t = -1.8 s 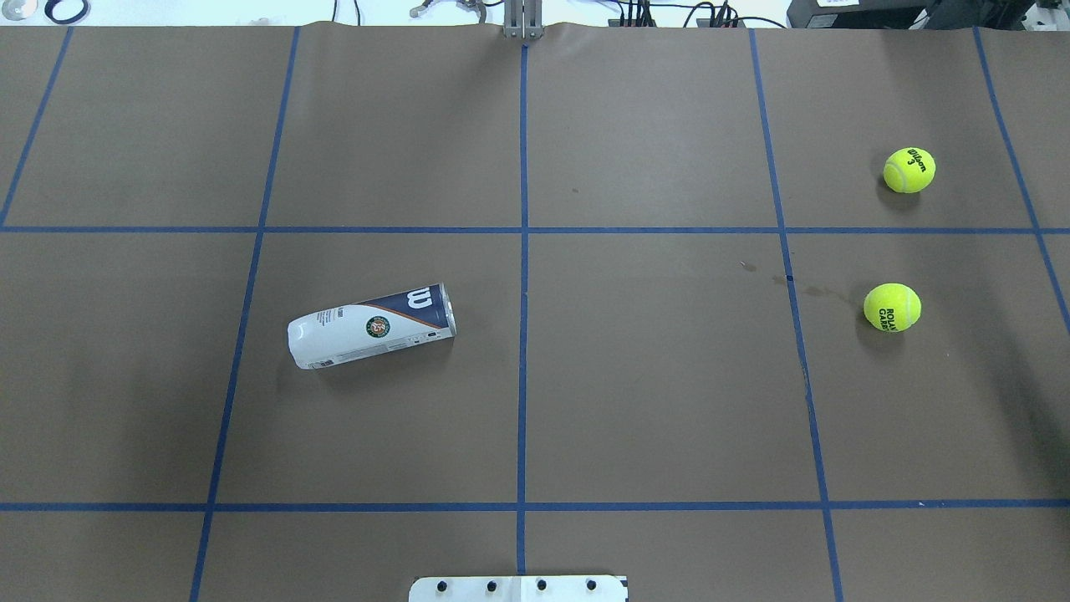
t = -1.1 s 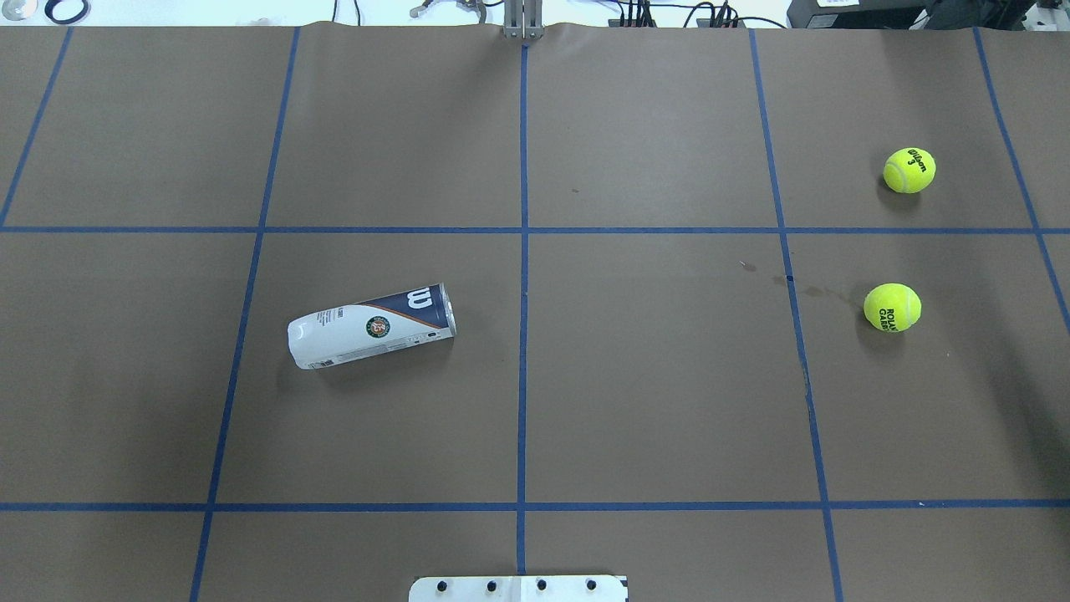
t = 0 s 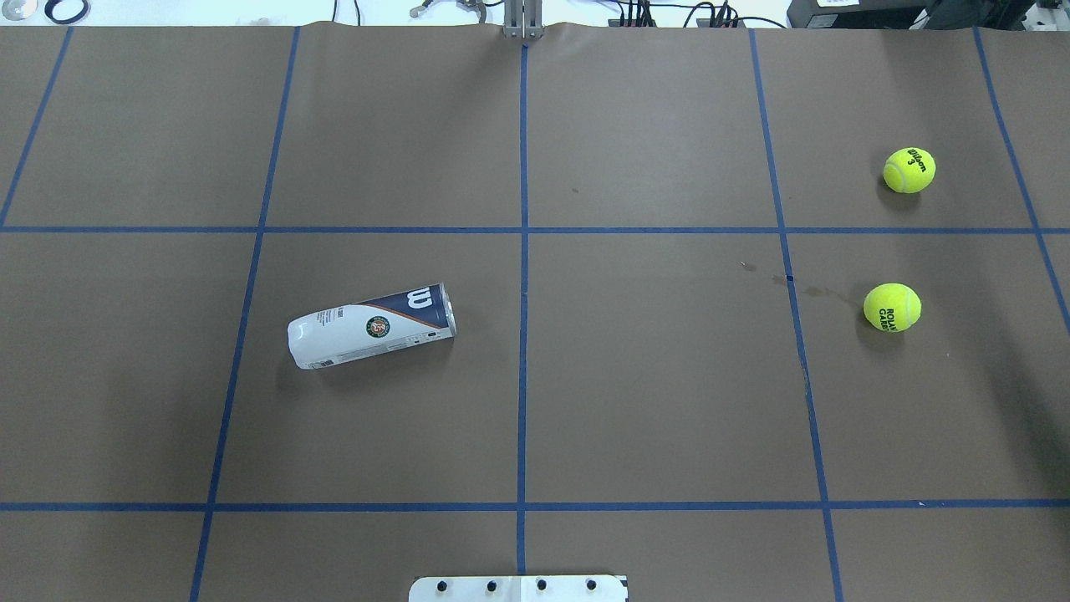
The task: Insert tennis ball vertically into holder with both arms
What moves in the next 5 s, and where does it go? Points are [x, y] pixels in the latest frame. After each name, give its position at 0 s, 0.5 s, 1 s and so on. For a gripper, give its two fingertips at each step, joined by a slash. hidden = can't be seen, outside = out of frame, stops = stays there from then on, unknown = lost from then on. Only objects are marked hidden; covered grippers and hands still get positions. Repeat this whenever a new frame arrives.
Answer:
robot's left gripper: outside outside outside/[9, 224] [160, 192]/[197, 231] [276, 202]/[304, 253] [343, 224]/[369, 279] [395, 262]/[419, 318] [437, 265]/[460, 319] [437, 268]/[455, 324] stops

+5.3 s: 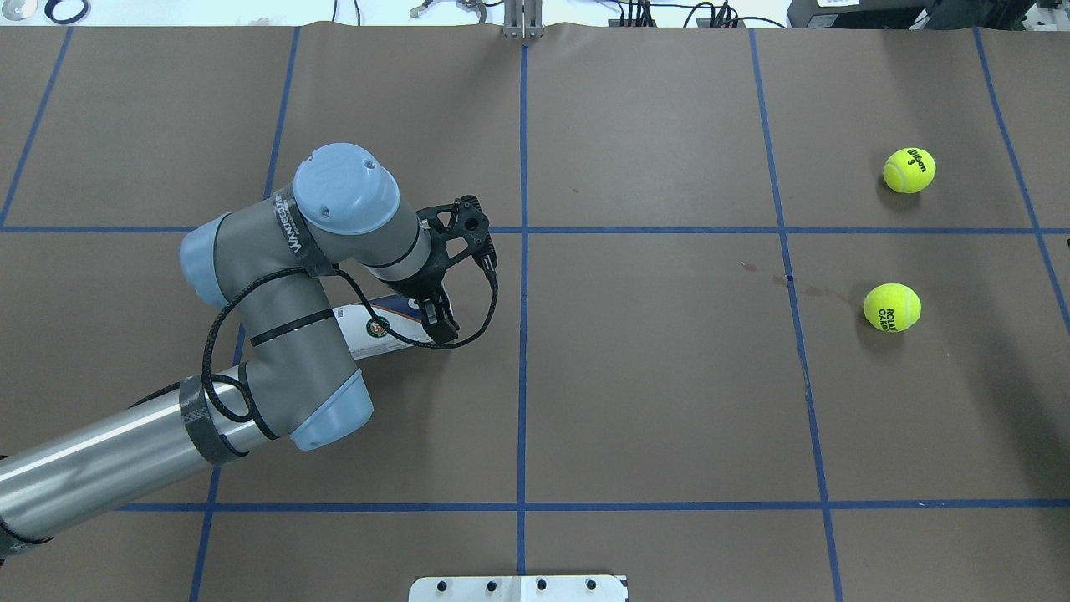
tennis ball can: [371, 328] [371, 328] [374, 324] [397, 296] [447, 254] [515, 226] [553, 210] [545, 230] [538, 251] [531, 263] [524, 270]
robot's left gripper: [435, 276]/[450, 332] [436, 279]/[450, 335] [437, 282]/[448, 332] [453, 245]/[465, 294] [498, 191]/[520, 242] [532, 143]/[561, 190] [545, 138]/[578, 183] [537, 174]/[569, 218] [513, 194]/[544, 237] [515, 208]/[545, 255] [508, 220]/[538, 270]
robot's right gripper: outside outside [1068, 240]/outside [1063, 232]/outside [1060, 229]/outside [1055, 220]/outside [1051, 214]/outside [1050, 212]/outside [1047, 210]/outside stops

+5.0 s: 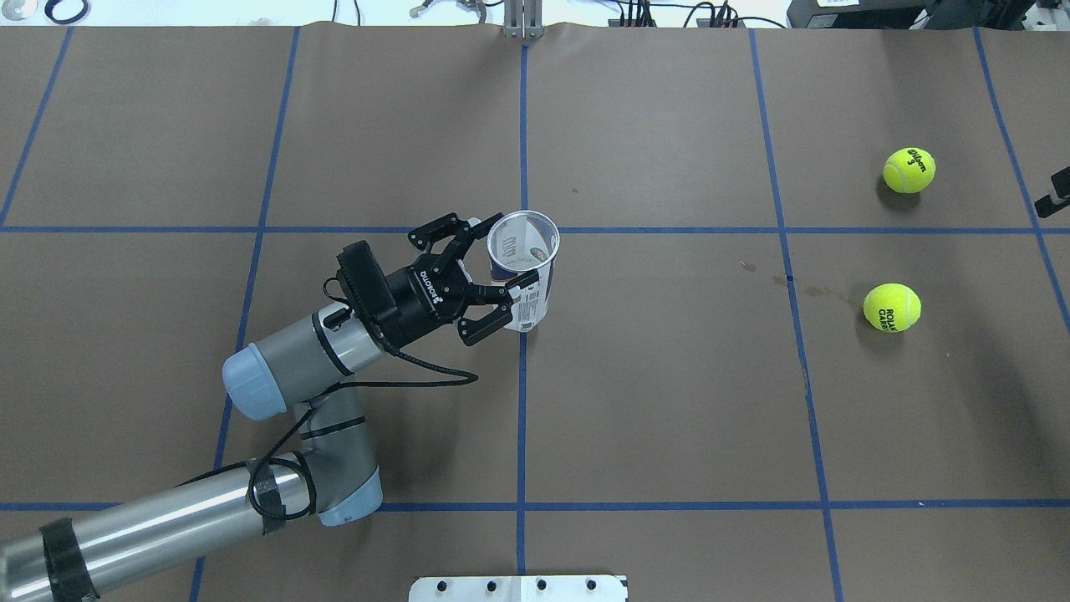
tennis ball can: [523, 271] [523, 277] [527, 287] [528, 299] stops
robot's left gripper: [507, 221]/[536, 270] [506, 228]/[536, 277] [512, 239]/[541, 288] [507, 240]/[542, 302] [504, 239]/[539, 303] [493, 244]/[527, 307] [476, 252]/[508, 313] [478, 263]/[509, 325] [489, 269]/[520, 331] [507, 264]/[540, 326] [506, 260]/[540, 321]
robot's right gripper: [1040, 212]/outside [1039, 212]/outside [1038, 212]/outside [1037, 210]/outside [1037, 209]/outside [1036, 209]/outside [1032, 211]/outside [1030, 212]/outside [1029, 212]/outside [1014, 218]/outside [961, 246]/[1017, 240]

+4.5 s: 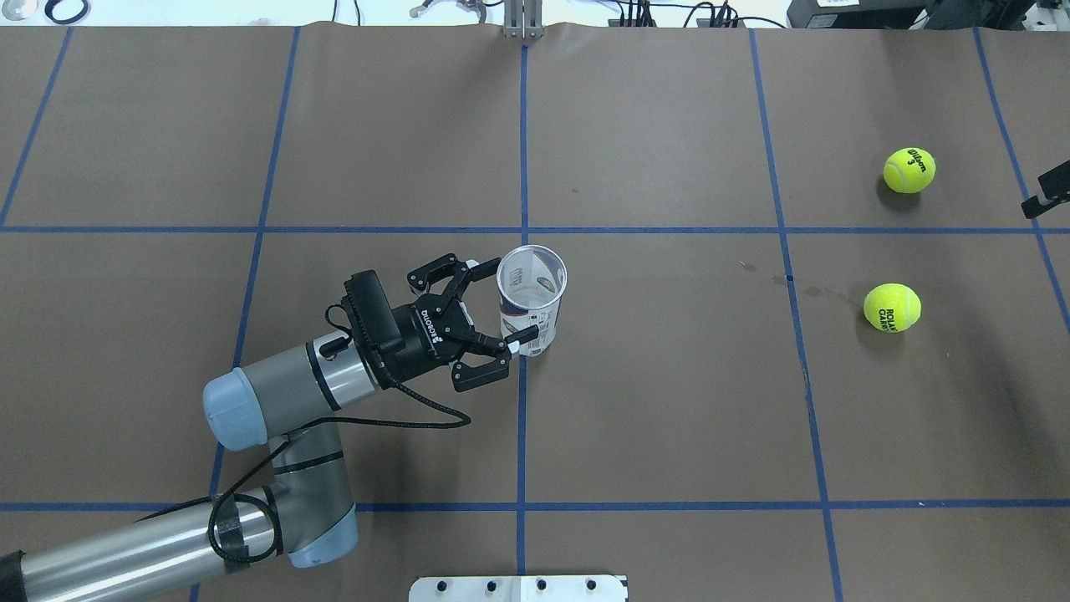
tennis ball with block lettering: [891, 308] [891, 308] [891, 308] [891, 308] [891, 308] [891, 308] [891, 308] [891, 308] [888, 305] [844, 279] [745, 237]
robot's right gripper: [1015, 217]/outside [962, 245]/[1019, 239] [925, 277]/[979, 265] [911, 292]/[965, 278] [906, 295]/[960, 280] [885, 305]/[939, 286] [876, 308]/[930, 287] [876, 317]/[929, 297] [878, 316]/[914, 303] [833, 288]/[871, 278] [724, 236]/[766, 238]

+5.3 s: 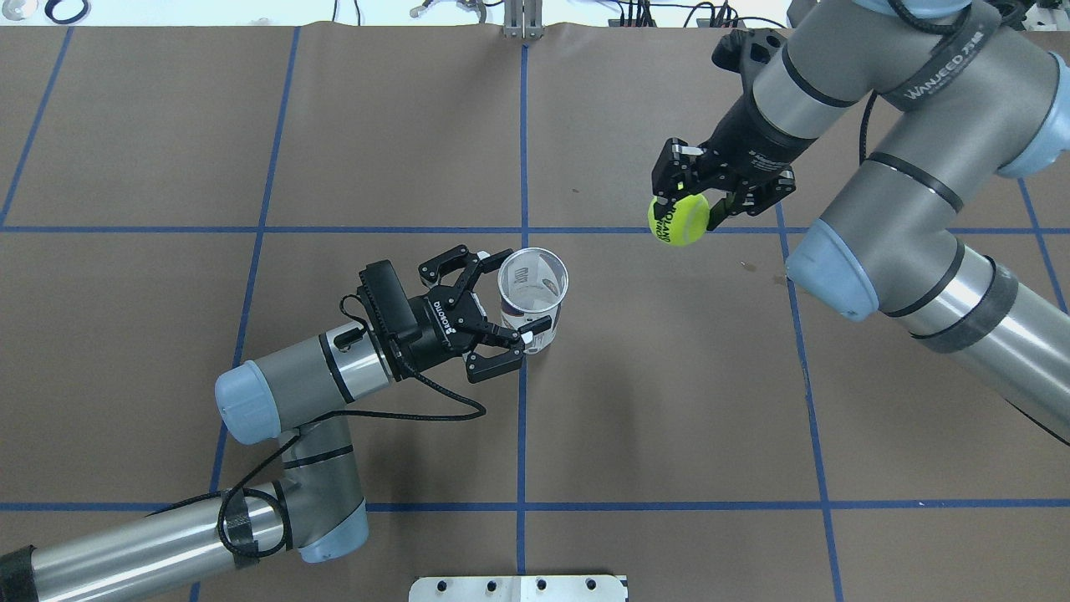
tennis ball with block lettering: [679, 217] [599, 197] [562, 217] [543, 250] [538, 275] [527, 325] stops
robot's right gripper: [656, 216]/[701, 225] [572, 184]/[622, 202] [526, 218]/[577, 237] [515, 248]/[567, 264] [512, 254]/[573, 273] [504, 255]/[581, 277] [555, 239]/[630, 263] [733, 213]/[800, 222] [864, 174]/[928, 177] [886, 161]/[948, 164] [886, 167]/[946, 166]

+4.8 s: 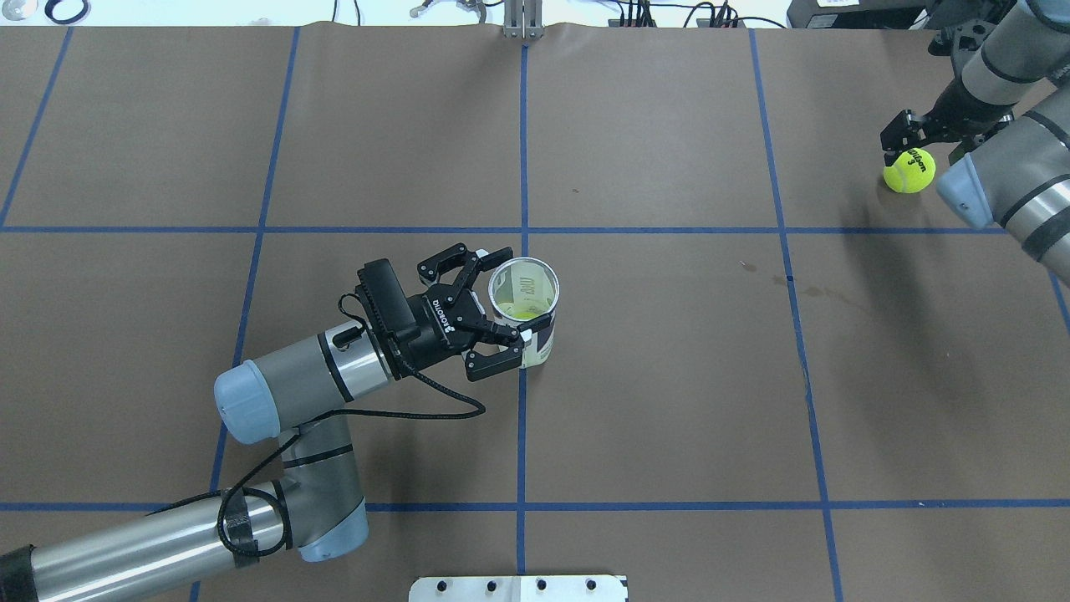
tennis ball with Wilson logo: [909, 171] [909, 171] [904, 162] [881, 150] [754, 198] [622, 250] [555, 272] [527, 279] [524, 295] [526, 307] [525, 309]
robot's left gripper: [514, 255]/[549, 316] [513, 255]/[548, 316] [513, 254]/[548, 315] [512, 255]/[547, 316] [512, 257]/[547, 318] [514, 257]/[548, 318] [512, 258]/[547, 318] [511, 258]/[546, 319] [511, 258]/[545, 319] [510, 258]/[545, 319] [485, 261]/[518, 322]
robot's right gripper: [887, 163]/[947, 163] [882, 172]/[941, 169] [883, 176]/[932, 173] [855, 155]/[899, 155] [693, 206]/[741, 223] [573, 250]/[625, 274] [517, 266]/[572, 289] [496, 269]/[550, 290] [484, 261]/[556, 290] [486, 259]/[562, 289] [529, 244]/[605, 276]

